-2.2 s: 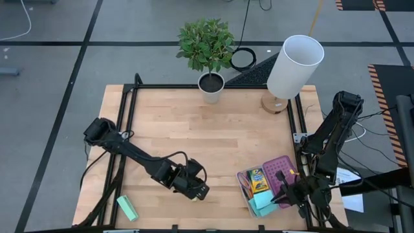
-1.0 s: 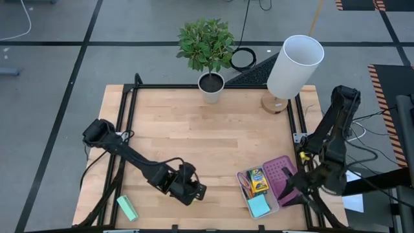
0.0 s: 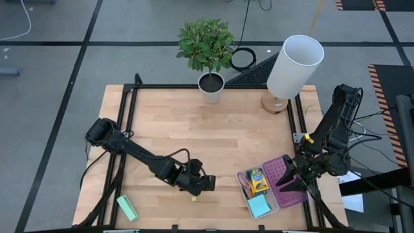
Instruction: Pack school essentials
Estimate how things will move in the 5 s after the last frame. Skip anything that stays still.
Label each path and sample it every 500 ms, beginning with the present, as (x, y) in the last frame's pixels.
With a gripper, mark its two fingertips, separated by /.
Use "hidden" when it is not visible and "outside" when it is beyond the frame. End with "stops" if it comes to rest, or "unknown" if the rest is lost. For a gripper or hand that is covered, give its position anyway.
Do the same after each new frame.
robot's left gripper: (206, 185)/(213, 186) (207, 190)/(214, 191) (198, 195)/(209, 196) (187, 194)/(200, 196) (189, 194)/(200, 196) (190, 193)/(197, 195) (192, 194)/(196, 195) (196, 194)/(200, 195) (217, 184)/(220, 187) (235, 168)/(236, 173) (242, 158)/(242, 162)
robot's right gripper: (280, 190)/(277, 186) (279, 190)/(277, 185) (279, 190)/(277, 185) (279, 190)/(277, 185) (279, 190)/(277, 185) (279, 190)/(277, 185) (279, 190)/(276, 185) (279, 190)/(276, 185) (273, 181)/(272, 179) (260, 163)/(261, 164) (248, 159)/(250, 161)

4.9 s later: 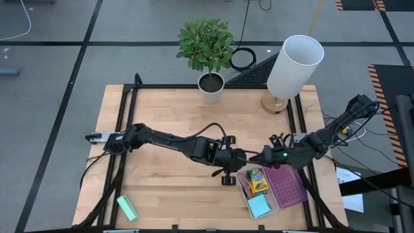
small yellow eraser: hidden hidden hidden hidden hidden hidden (275, 201) (274, 200) (270, 198) (268, 196) (267, 195)
robot's left gripper: (240, 159)/(240, 164) (244, 155)/(243, 160) (244, 155)/(243, 159) (237, 152)/(237, 162) (215, 147)/(219, 161) (202, 145)/(206, 156) (207, 153)/(210, 162) (218, 163)/(220, 171) (217, 164)/(220, 173) (217, 161)/(220, 170) (218, 157)/(221, 165)
robot's right gripper: (250, 159)/(252, 161) (241, 156)/(244, 158) (242, 156)/(243, 157) (245, 160)/(245, 160) (256, 174)/(257, 174) (264, 188)/(265, 188) (278, 202)/(278, 202) (274, 198)/(274, 197) (271, 198)/(271, 198) stops

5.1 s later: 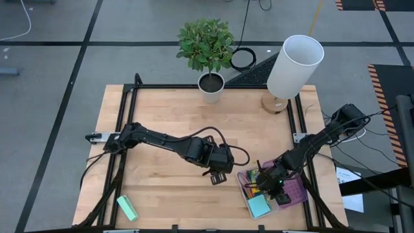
robot's left gripper: (218, 157)/(221, 165) (218, 157)/(221, 165) (218, 157)/(220, 166) (213, 150)/(216, 159) (206, 138)/(209, 147) (197, 133)/(197, 135) (204, 121)/(204, 121) (209, 113)/(209, 113) (205, 115)/(205, 115) (180, 125)/(180, 126) (175, 126)/(175, 126)
robot's right gripper: (271, 199)/(269, 196) (267, 196)/(264, 190) (265, 190)/(262, 182) (262, 182)/(262, 179) (264, 168)/(264, 168) (266, 161)/(266, 161) (267, 155)/(267, 155) (264, 150)/(264, 150) (267, 150)/(267, 150) (259, 152)/(259, 152) (259, 153)/(259, 153)

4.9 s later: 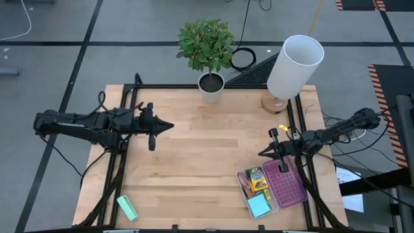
robot's left gripper: (175, 126)/(175, 126) (174, 126)/(174, 126) (174, 125)/(174, 125) (174, 123)/(174, 123) (174, 122)/(174, 122) (174, 121)/(174, 121) (176, 128)/(176, 128) (169, 132)/(169, 132) (161, 132)/(161, 132) (160, 133)/(160, 133) (162, 137)/(162, 137)
robot's right gripper: (259, 154)/(259, 154) (259, 150)/(259, 150) (259, 144)/(259, 144) (258, 136)/(258, 136) (259, 138)/(259, 138) (258, 135)/(258, 135) stops

